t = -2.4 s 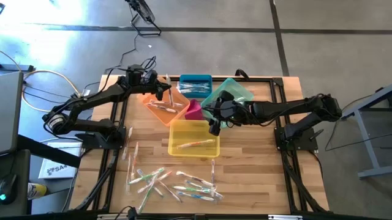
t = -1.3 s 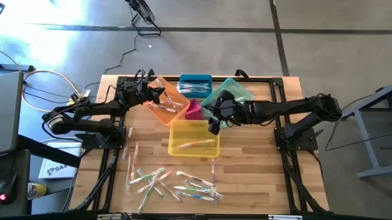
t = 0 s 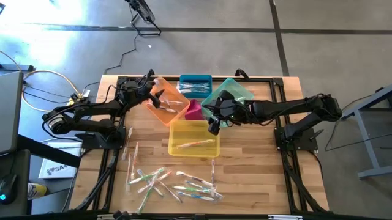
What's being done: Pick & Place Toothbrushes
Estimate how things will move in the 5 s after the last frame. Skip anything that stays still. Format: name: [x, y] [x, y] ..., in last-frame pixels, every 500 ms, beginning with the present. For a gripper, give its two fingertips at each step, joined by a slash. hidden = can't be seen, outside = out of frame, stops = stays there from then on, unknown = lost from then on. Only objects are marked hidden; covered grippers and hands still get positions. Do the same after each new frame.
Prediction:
robot's left gripper: [158, 82]/[164, 89] [158, 73]/[165, 81] [159, 74]/[166, 80] [167, 83]/[169, 86] [167, 83]/[169, 86] [167, 85]/[169, 88] [163, 93]/[165, 97] [162, 109]/[163, 114] [162, 119]/[162, 123] [160, 123]/[161, 127] [161, 129]/[161, 129]
robot's right gripper: [203, 116]/[207, 106] [203, 116]/[207, 106] [203, 116]/[207, 106] [201, 115]/[206, 105] [202, 116]/[205, 108] [205, 114]/[205, 113] [210, 118]/[210, 118] [213, 123]/[213, 123] stops

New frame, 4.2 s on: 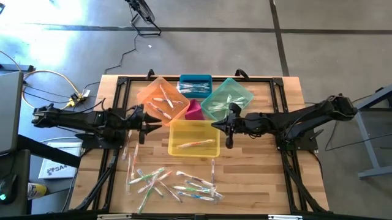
robot's left gripper: [161, 121]/[162, 125] [160, 126]/[161, 128] [164, 131]/[164, 131] [168, 142]/[168, 142] [168, 161]/[168, 161] [168, 167]/[168, 167] [162, 173]/[162, 173] [162, 176]/[162, 176] [163, 172]/[164, 178] stops

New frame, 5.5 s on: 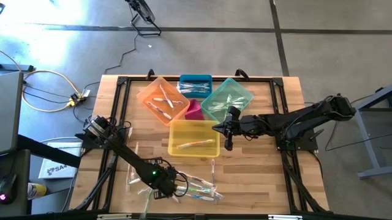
orange wrapped toothbrush: [155, 184] hidden hidden hidden [183, 150] [190, 139] stops
green wrapped toothbrush: [149, 199] [150, 191] [156, 182] [159, 184] stops
robot's left gripper: [162, 176]/[162, 181] [162, 177]/[162, 178] [171, 169]/[171, 170] [187, 164]/[187, 165] [194, 151]/[194, 153] [197, 132]/[197, 133] [199, 132]/[199, 133] [198, 137]/[198, 137] [199, 135]/[199, 138] [199, 133]/[200, 138] [200, 125]/[200, 129]
robot's right gripper: [212, 128]/[212, 127] [212, 128]/[212, 128] [212, 128]/[212, 128] [214, 135]/[214, 135] stops

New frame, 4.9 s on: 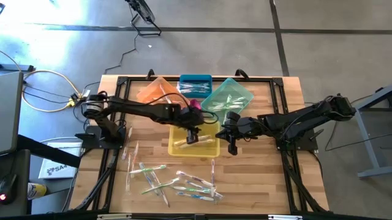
robot's left gripper: [200, 124]/[200, 130] [193, 131]/[193, 131] [167, 154]/[167, 154] [160, 165]/[160, 165] [160, 164]/[160, 165] [155, 160]/[155, 165] [154, 166]/[155, 171] [157, 166]/[157, 171] stops

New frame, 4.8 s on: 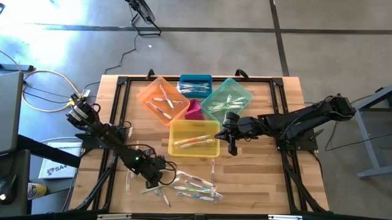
green wrapped toothbrush: [148, 169] [148, 169] [148, 169] [148, 169] [148, 167] [157, 152] [171, 132] [187, 112] [193, 109] [194, 109] [198, 109]
robot's left gripper: [158, 168]/[158, 173] [158, 168]/[158, 172] [158, 168]/[158, 172] [159, 169]/[159, 170] [159, 168]/[159, 168] [167, 152]/[167, 152] [184, 125]/[184, 125] [198, 108]/[198, 108] [200, 104]/[200, 104] [199, 106]/[199, 106] [205, 107]/[205, 107]
robot's right gripper: [215, 137]/[215, 136] [215, 137]/[215, 136] [215, 137]/[215, 136] [215, 137]/[215, 136] [215, 137]/[215, 136] [214, 136]/[214, 136] [212, 135]/[212, 135] [209, 129]/[209, 128] [206, 107]/[207, 106] [195, 110]/[198, 102] [195, 114]/[196, 105]

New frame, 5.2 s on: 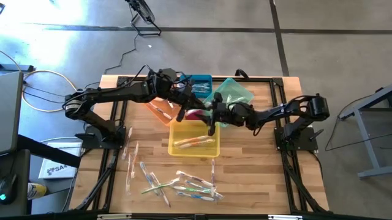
green wrapped toothbrush: [200, 109] [200, 108] [200, 108] [200, 108] [200, 108] [200, 108] [202, 105] [211, 104] [221, 105] [223, 106] [224, 106]
robot's left gripper: [206, 107]/[205, 107] [205, 107]/[205, 107] [206, 103]/[206, 105] [206, 98]/[206, 106] [206, 98]/[205, 106] [204, 100]/[203, 108] [187, 97]/[187, 106] [164, 97]/[165, 106] [158, 101]/[160, 109] stops
robot's right gripper: [195, 114]/[196, 107] [195, 111]/[195, 110] [195, 110]/[196, 108] [195, 110]/[196, 109] [195, 110]/[196, 108] [196, 108]/[196, 107] [198, 105]/[198, 104] [212, 98]/[213, 97] [221, 101]/[222, 100] [227, 107]/[228, 107] [226, 108]/[228, 108]

